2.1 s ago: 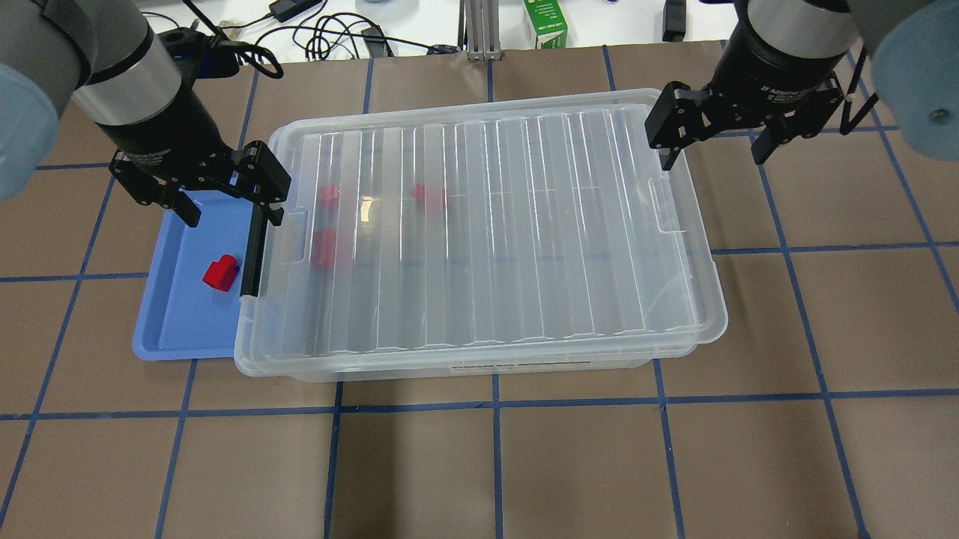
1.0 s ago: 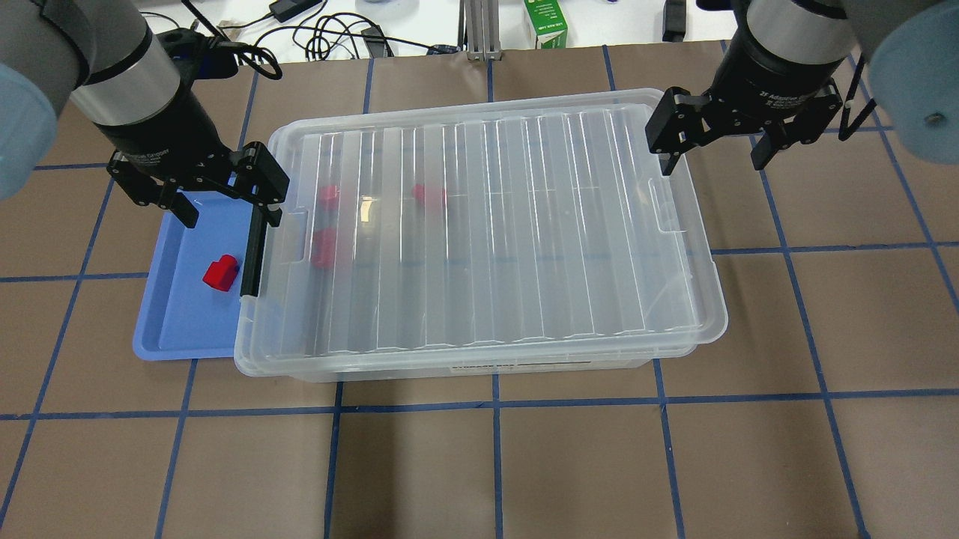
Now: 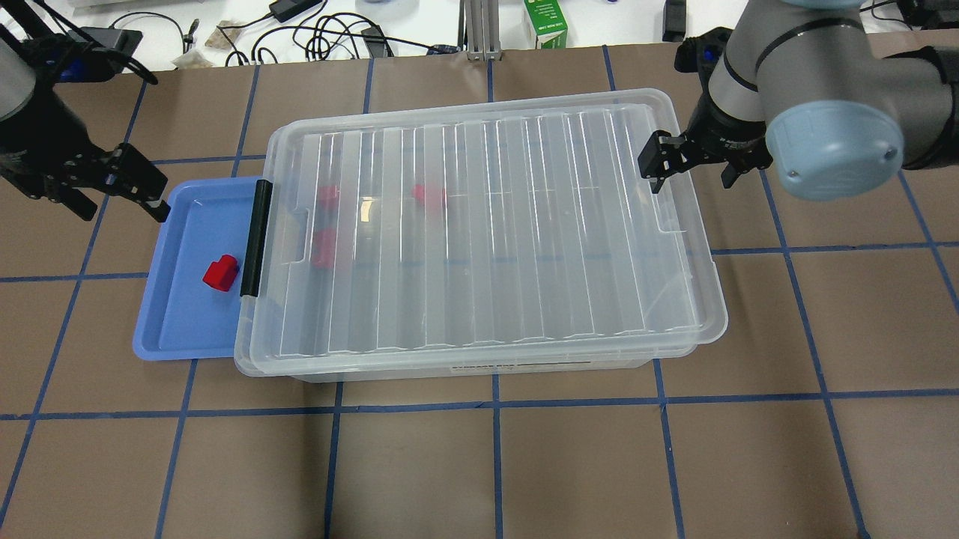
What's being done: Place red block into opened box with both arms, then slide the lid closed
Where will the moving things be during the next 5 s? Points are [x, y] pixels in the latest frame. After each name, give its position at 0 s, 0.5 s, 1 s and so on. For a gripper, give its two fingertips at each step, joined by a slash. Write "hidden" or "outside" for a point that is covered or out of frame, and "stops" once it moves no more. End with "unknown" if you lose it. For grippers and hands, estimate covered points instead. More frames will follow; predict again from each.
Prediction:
red block: [220, 273] [220, 273] [220, 273] [220, 273] [220, 273] [220, 273] [220, 275] [218, 275] [197, 255] [146, 183] [215, 169]
clear plastic lid: [477, 228] [477, 228] [485, 227] [511, 226] [545, 224] [574, 223] [592, 221] [609, 220] [622, 220] [638, 222] [638, 222]
robot's left gripper: [103, 212]/[171, 213] [83, 255]/[140, 261] [120, 275]/[171, 284] [150, 276]/[195, 284] [173, 272]/[216, 281] [197, 272]/[240, 278] [209, 269]/[249, 276] [222, 276]/[241, 279] [196, 249]/[213, 253] [149, 182]/[170, 184] [226, 166]/[249, 166]
robot's right gripper: [657, 185]/[722, 181] [668, 199]/[731, 196] [675, 200]/[737, 196] [708, 195]/[771, 192] [742, 193]/[806, 190] [775, 190]/[840, 189] [794, 190]/[860, 189] [814, 192]/[881, 190] [837, 195]/[904, 193] [844, 195]/[912, 193] [858, 146]/[931, 143]

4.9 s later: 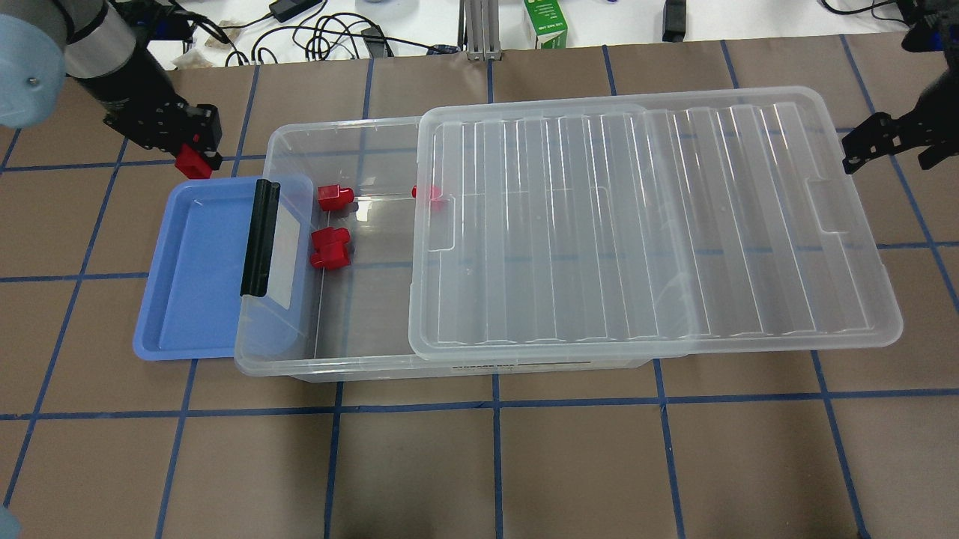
red block: [193, 162] [268, 185] [328, 221] [343, 236] [358, 250] [367, 258] [369, 261] stops
robot's left gripper: [197, 163]/[220, 164] [291, 193]/[315, 193] [329, 224]/[351, 224] [348, 241]/[369, 241] [361, 255]/[381, 255] [370, 264]/[390, 264] [371, 265]/[390, 266] [371, 267]/[389, 267] [363, 265]/[395, 266] [349, 254]/[396, 255] [327, 235]/[381, 234]
robot's right gripper: [850, 168]/[920, 166] [889, 107]/outside [832, 106]/[920, 106] [689, 119]/[772, 120] [668, 120]/[750, 121] stops

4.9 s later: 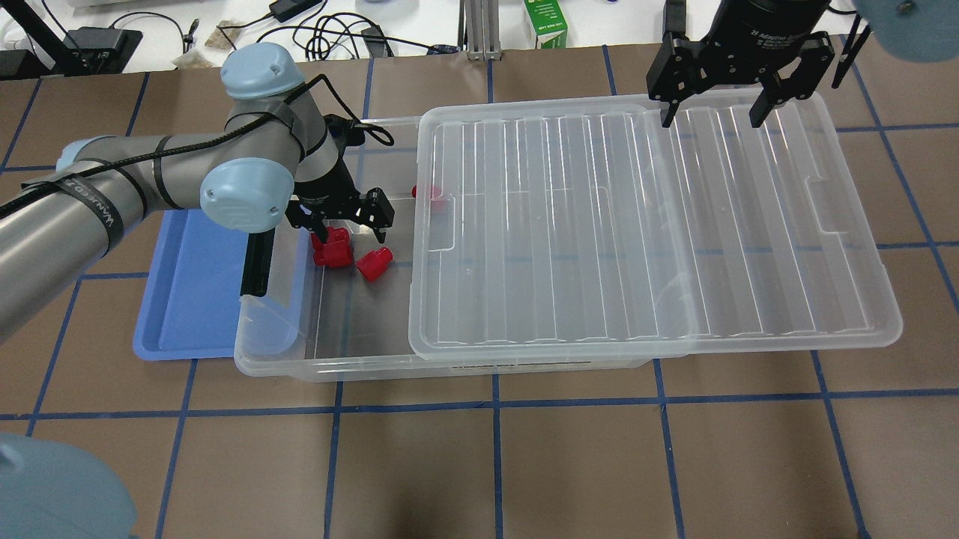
clear plastic lid: [638, 222] [638, 222] [638, 222] [638, 222] [638, 222] [638, 222] [631, 222] [614, 222] [597, 222] [551, 225] [510, 228]
robot's left gripper: [335, 241]/[387, 241] [296, 209]/[356, 210] [231, 199]/[305, 202] [190, 224]/[267, 226] [191, 251]/[270, 248] stops
robot's right gripper: [669, 120]/[750, 122] [669, 120]/[750, 122] [674, 118]/[754, 118] [791, 102]/[871, 94] [937, 126]/outside [892, 192]/outside [869, 212]/[934, 205] [858, 214]/[922, 208] [825, 210]/[888, 204] [772, 202]/[835, 199] [729, 200]/[792, 197]

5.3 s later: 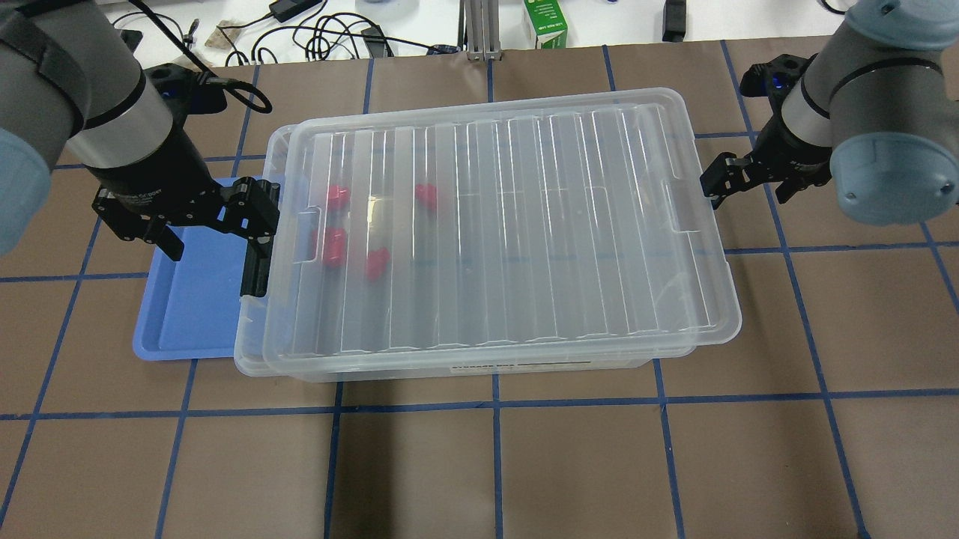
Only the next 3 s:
robot's left gripper: [188, 251]/[268, 250] [188, 251]/[267, 249] [188, 251]/[267, 249] [190, 247]/[269, 244] [193, 232]/[271, 229] stops
robot's right gripper: [715, 202]/[778, 197] [705, 202]/[767, 197] [706, 194]/[769, 188] [732, 163]/[803, 155] [731, 165]/[815, 163] [663, 172]/[746, 170] [661, 171]/[744, 168]

